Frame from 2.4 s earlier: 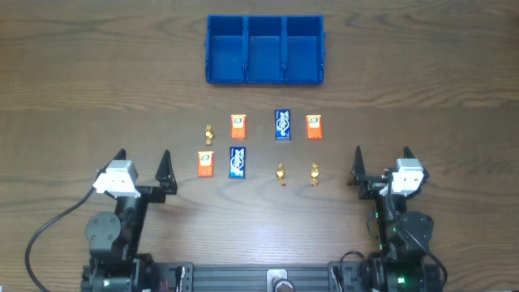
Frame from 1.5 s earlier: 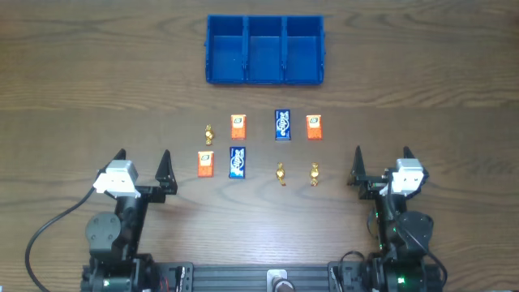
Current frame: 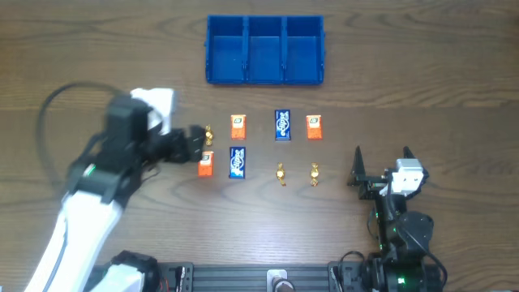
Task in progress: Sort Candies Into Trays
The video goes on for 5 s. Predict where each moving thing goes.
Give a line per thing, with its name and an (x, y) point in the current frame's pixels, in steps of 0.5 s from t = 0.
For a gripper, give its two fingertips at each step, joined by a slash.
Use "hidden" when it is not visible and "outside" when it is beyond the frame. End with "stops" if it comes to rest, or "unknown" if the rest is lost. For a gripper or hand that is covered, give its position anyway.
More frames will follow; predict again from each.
orange Tic Tac box: (205, 164) (205, 164) (205, 164) (214, 92) (226, 57) (230, 65) (230, 65) (230, 65) (230, 65) hidden (230, 65)
orange Tic Tac box: (238, 127) (238, 127) (238, 127) (238, 127) (238, 127) hidden hidden hidden hidden hidden (227, 66)
left gripper: (152, 125)/(197, 127) (168, 140)/(205, 142) (184, 156)/(213, 158) (203, 91)/(224, 92) (212, 43)/(236, 44) (217, 85)/(247, 87) (226, 127)/(250, 129) (230, 125)/(247, 126) (216, 44)/(233, 45) (264, 46)/(300, 51) (302, 126)/(334, 131)

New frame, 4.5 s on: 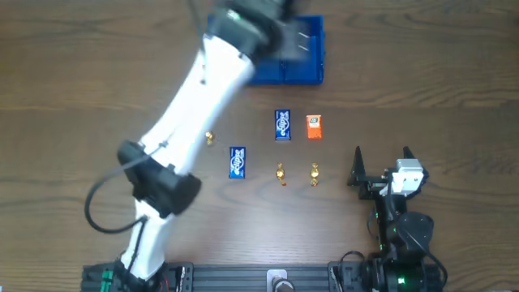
orange Tic Tac box: (314, 127) hidden hidden hidden (224, 66) stops
left gripper: (264, 46)/(300, 51) (302, 126)/(334, 131) (307, 127)/(323, 128) (262, 91)/(285, 93) (217, 56)/(246, 57) (118, 98)/(165, 97) (114, 142)/(161, 142) (119, 148)/(165, 149) stops
right gripper: (358, 146)/(405, 146) (358, 146)/(405, 146) (358, 146)/(405, 146) (358, 146)/(405, 146) (358, 146)/(405, 146) (358, 146)/(405, 146) (358, 146)/(405, 146) (358, 146)/(405, 146) (308, 152)/(350, 152) (244, 160)/(280, 159) (228, 163)/(246, 162)

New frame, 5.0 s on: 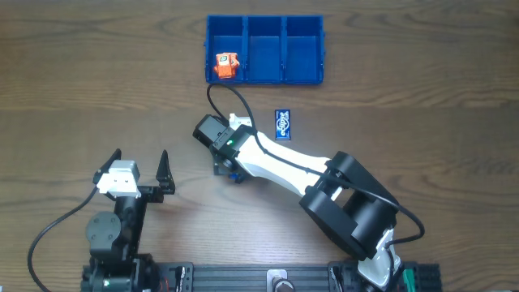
blue Eclipse gum pack: (237, 162) hidden hidden hidden (268, 63) (268, 63) hidden (268, 63) stops
blue Eclipse gum pack: (282, 125) (282, 125) (282, 125) (282, 125) (282, 125) hidden hidden hidden (255, 62) stops
right gripper: (228, 163)/(246, 162) (227, 160)/(245, 159) (260, 49)/(278, 48) (255, 54)/(277, 54) (264, 102)/(298, 101) (271, 128)/(292, 127) (261, 92)/(279, 92) (255, 59)/(273, 58) (201, 85)/(232, 82) (192, 127)/(221, 124) (201, 135)/(215, 134)

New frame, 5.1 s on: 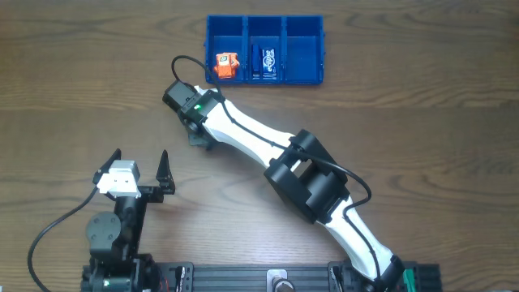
gold-wrapped candy: hidden (281, 174) (281, 174) (281, 174) hidden hidden hidden hidden hidden (299, 63) (299, 63)
right gripper: (203, 135)/(213, 134) (261, 65)/(272, 64) (294, 51)/(307, 50) (281, 108)/(314, 107) (272, 174)/(295, 173) (283, 118)/(300, 117) (293, 63)/(305, 62) (298, 89)/(314, 89) (302, 136)/(324, 135) (307, 174)/(330, 173) (310, 174)/(320, 173)

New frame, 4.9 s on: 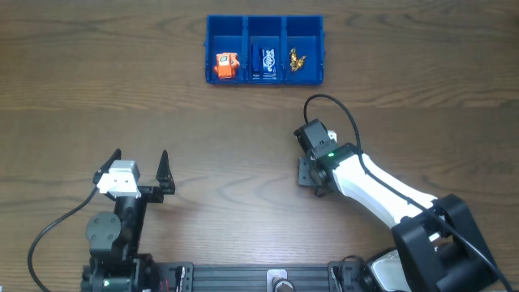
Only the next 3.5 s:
right gripper: (310, 174)/(320, 173) (310, 174)/(320, 174) (296, 43)/(310, 42) (340, 69)/(371, 60) (362, 121)/(408, 119) (355, 144)/(402, 144) stops

